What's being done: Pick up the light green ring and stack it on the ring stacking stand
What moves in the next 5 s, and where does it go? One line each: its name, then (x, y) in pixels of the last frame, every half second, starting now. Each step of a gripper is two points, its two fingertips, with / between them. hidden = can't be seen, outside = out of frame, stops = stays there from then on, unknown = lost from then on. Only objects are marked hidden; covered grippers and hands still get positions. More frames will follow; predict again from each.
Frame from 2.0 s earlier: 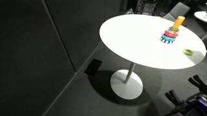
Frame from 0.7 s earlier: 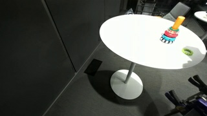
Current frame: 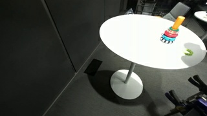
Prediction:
gripper: outside outside outside outside/(200, 42) (202, 45)/(189, 46) (195, 46)/(183, 46) (192, 48)/(180, 49) (191, 50)/(179, 50) (191, 50)/(179, 51) (192, 50)/(180, 51) (193, 50)/(181, 51)

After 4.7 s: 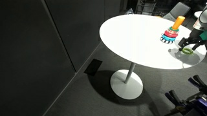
light green ring: (187, 51) (187, 51) (187, 51) (188, 49) (191, 46) (197, 38) (201, 30) (202, 23) (199, 19) (195, 16) (190, 15)
gripper: (193, 50)/(180, 51) (193, 50)/(181, 51) (193, 51)/(181, 52) (192, 50)/(182, 51) (195, 46)/(185, 46) (201, 39)/(190, 39) outside/(196, 30) outside/(197, 22) (205, 18)/(193, 18) (200, 16)/(188, 16) (195, 15)/(184, 15)

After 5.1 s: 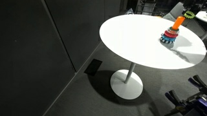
light green ring: (189, 15) (187, 16) (186, 16) (185, 17) (185, 18) (185, 18) (185, 16) (184, 16) (182, 16) stops
gripper: (194, 15)/(183, 15) (192, 16)/(181, 16) (190, 17)/(180, 16) (190, 18)/(179, 17) (190, 18)/(180, 18) (190, 18)/(180, 17) (190, 16)/(179, 15) (189, 16)/(178, 15) (187, 17)/(176, 16) stops

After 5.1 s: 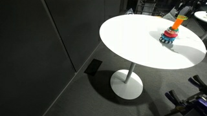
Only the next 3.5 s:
light green ring: (182, 18) (177, 25) (174, 28) stops
gripper: (187, 18)/(177, 17) (188, 18)/(176, 18) (190, 18)/(176, 18) (189, 18)/(176, 18) (190, 17)/(177, 17) (200, 11)/(186, 11) outside/(197, 7) outside

